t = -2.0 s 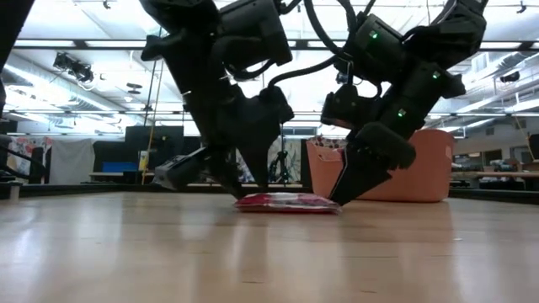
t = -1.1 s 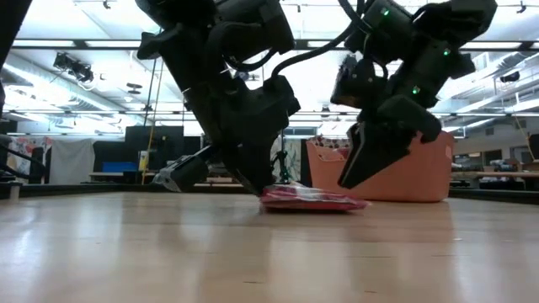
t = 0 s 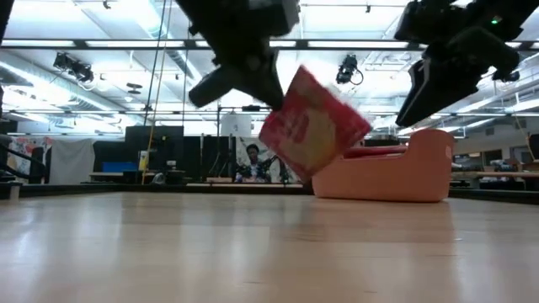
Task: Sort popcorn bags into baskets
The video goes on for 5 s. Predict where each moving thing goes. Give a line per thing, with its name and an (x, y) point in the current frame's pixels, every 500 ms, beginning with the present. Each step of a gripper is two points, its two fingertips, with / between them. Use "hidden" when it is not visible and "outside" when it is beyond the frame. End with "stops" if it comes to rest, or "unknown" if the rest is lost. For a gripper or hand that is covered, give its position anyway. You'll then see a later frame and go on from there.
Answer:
red popcorn bag: (314, 125) (329, 104) (344, 83) (349, 90) (362, 114) (371, 147) stops
robot's left gripper: (285, 111)/(284, 111) (299, 81)/(299, 82) (317, 74)/(317, 74) (327, 82)/(327, 83) (344, 105)/(344, 105) (351, 127)/(352, 130) (346, 114)/(346, 119) (321, 77)/(321, 79) (283, 58)/(282, 59) (227, 39)/(227, 38) (182, 24)/(181, 20)
robot's right gripper: (402, 124)/(397, 123) (431, 121)/(425, 122) (445, 92)/(439, 100) (441, 81)/(436, 93) (471, 76)/(460, 91) (474, 69)/(463, 85) (467, 96)/(462, 104) (456, 103)/(454, 105) (439, 76)/(439, 76) (439, 72)/(439, 72) (443, 59)/(443, 60)

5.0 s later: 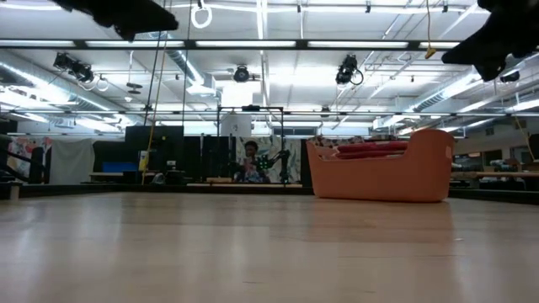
robot's left gripper: (182, 24)/(181, 20) (145, 32)/(143, 27) (131, 32)/(127, 27) (124, 30)/(123, 30) (129, 51)/(127, 50) (129, 56)/(127, 55) stops
robot's right gripper: (443, 59)/(443, 60) (447, 50)/(447, 51) (440, 47)/(440, 47) (433, 68)/(433, 68) (429, 79)/(429, 79) stops

